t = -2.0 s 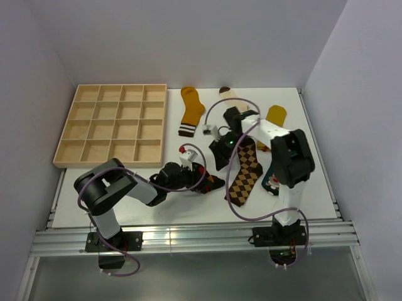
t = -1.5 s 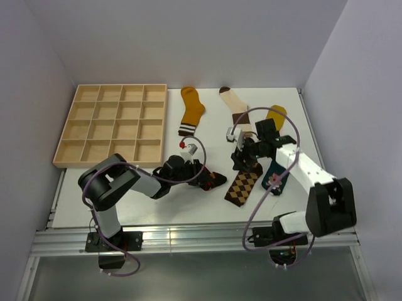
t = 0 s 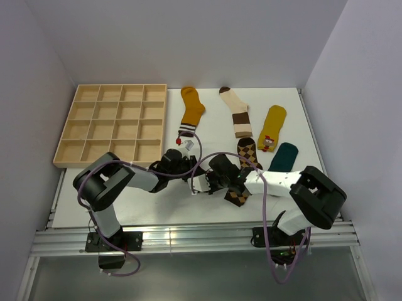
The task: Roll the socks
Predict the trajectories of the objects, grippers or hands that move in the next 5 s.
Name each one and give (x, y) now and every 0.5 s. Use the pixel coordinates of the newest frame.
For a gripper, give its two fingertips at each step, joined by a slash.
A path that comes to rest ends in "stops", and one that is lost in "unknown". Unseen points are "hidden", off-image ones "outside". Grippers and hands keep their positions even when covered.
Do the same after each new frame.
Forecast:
black, red and orange argyle sock: (206, 177) (207, 177) (207, 177) (208, 177) (204, 180) (197, 184) (209, 183) (212, 184) (214, 185) (215, 184) (212, 182)
robot's left gripper: (205, 176)/(208, 176) (194, 177)/(200, 177) (199, 172)/(202, 172) (204, 167)/(206, 166) (186, 159)/(192, 158) (166, 159)/(170, 158) (189, 183)/(195, 186) (205, 182)/(212, 188) (209, 180)/(215, 185) (213, 182)/(213, 182) (209, 182)/(209, 182)
robot's right gripper: (211, 180)/(210, 176) (211, 180)/(210, 176) (217, 180)/(216, 176) (214, 182)/(213, 178) (212, 181)/(212, 178) (210, 188)/(209, 186) (216, 187)/(217, 184) (218, 188)/(219, 186) (218, 188)/(219, 186) (218, 187)/(220, 184) (219, 167)/(224, 160)

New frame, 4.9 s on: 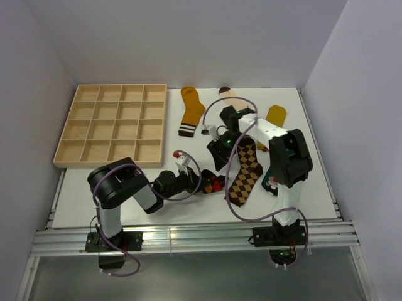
black, red and orange argyle sock: (212, 182) (212, 181) (211, 179) (210, 177) (210, 175) stops
robot's left gripper: (210, 182)/(210, 182) (207, 180)/(207, 180) (204, 176)/(204, 176) (204, 176)/(204, 176) (205, 176)/(205, 176) (204, 176)/(204, 176) (204, 176)/(204, 176) (204, 176)/(204, 176) (201, 175)/(202, 175) (186, 172)/(192, 171) (191, 175)/(200, 178)
robot's right gripper: (217, 170)/(221, 165) (230, 166)/(235, 155) (224, 182)/(225, 166) (217, 188)/(215, 171) (214, 183)/(212, 168) (214, 181)/(213, 165) (215, 186)/(211, 169) (211, 183)/(206, 169) (210, 180)/(208, 175) (212, 176)/(211, 172) (212, 175)/(211, 171)

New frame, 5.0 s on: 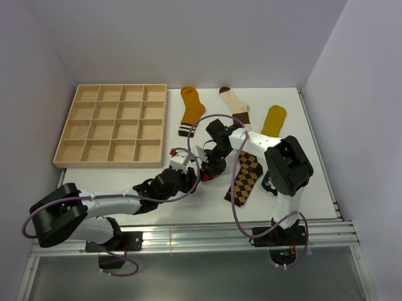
robot's left gripper: (191, 175)/(200, 178) (199, 170)/(212, 180) (203, 169)/(213, 181) (205, 168)/(213, 179) (209, 170)/(216, 180) (210, 170)/(218, 179) (215, 173)/(216, 175) (215, 172)/(217, 174) (215, 169)/(217, 171) (214, 167)/(216, 169) (211, 165)/(213, 166)
robot's right gripper: (212, 175)/(211, 171) (212, 175)/(211, 171) (212, 175)/(211, 171) (214, 175)/(213, 172) (218, 175)/(217, 172) (219, 176)/(218, 173) (221, 176)/(220, 172) (222, 176)/(221, 168) (225, 169)/(226, 161) (226, 164)/(228, 157) (225, 156)/(228, 150)

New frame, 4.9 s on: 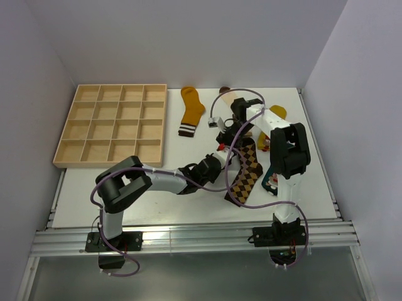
black, red and orange argyle sock: hidden (214, 157) (204, 151) (180, 116) hidden (102, 98) (102, 104) (108, 109) stops
robot's left gripper: (213, 166)/(215, 168) (202, 162)/(205, 164) (194, 155)/(196, 156) (172, 124)/(175, 124) (110, 99)/(113, 98) (102, 103)/(105, 102) (102, 109)/(105, 109) (107, 115)/(110, 115) (106, 116)/(109, 116) (105, 117)/(112, 116) (101, 110)/(112, 108)
robot's right gripper: (225, 161)/(227, 154) (228, 149)/(233, 143) (229, 147)/(234, 141) (231, 140)/(237, 134) (232, 135)/(237, 129) (233, 137)/(239, 131) stops

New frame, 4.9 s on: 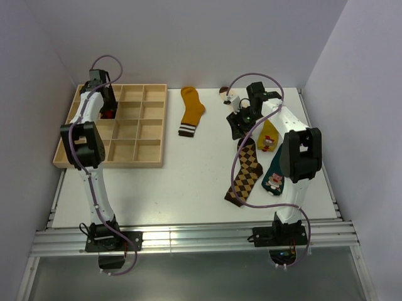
brown and tan argyle sock: (246, 172) (246, 172) (245, 174) (241, 181) (229, 187) (222, 175) (216, 158) (214, 153) stops
robot's left gripper: (102, 112)/(112, 110) (98, 101)/(109, 97) (127, 100)/(139, 97) (142, 111)/(153, 108) (141, 110)/(152, 107) (146, 119)/(157, 116) (149, 120)/(160, 117) (151, 120)/(162, 118) (145, 111)/(156, 107) (139, 102)/(151, 98) (139, 103)/(151, 98)
robot's right gripper: (233, 139)/(239, 133) (244, 152)/(251, 144) (253, 169)/(259, 158) (247, 175)/(252, 162) (228, 179)/(231, 166) (212, 152)/(218, 141) (212, 136)/(222, 127) (216, 136)/(227, 127) (214, 139)/(224, 127) (200, 175)/(205, 165) (199, 180)/(204, 170)

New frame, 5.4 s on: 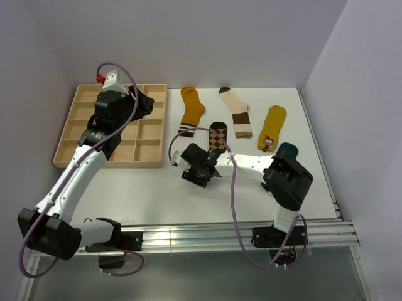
robot's left gripper: (140, 103)/(152, 99) (142, 103)/(153, 99) (147, 112)/(157, 109) (177, 135)/(185, 137) (197, 156)/(203, 161) (207, 168)/(212, 173) (211, 171)/(213, 172) (217, 169)/(217, 169) (209, 171)/(209, 171) (200, 177)/(200, 177) (202, 179)/(202, 179)
robot's right gripper: (200, 183)/(204, 173) (202, 184)/(204, 178) (206, 179)/(206, 178) (214, 183)/(214, 182) (220, 180)/(220, 180) (220, 180)/(221, 180) (221, 178)/(222, 178) (223, 173)/(229, 172) (234, 153)/(242, 151) (230, 171)/(236, 161) (215, 189)/(215, 175)

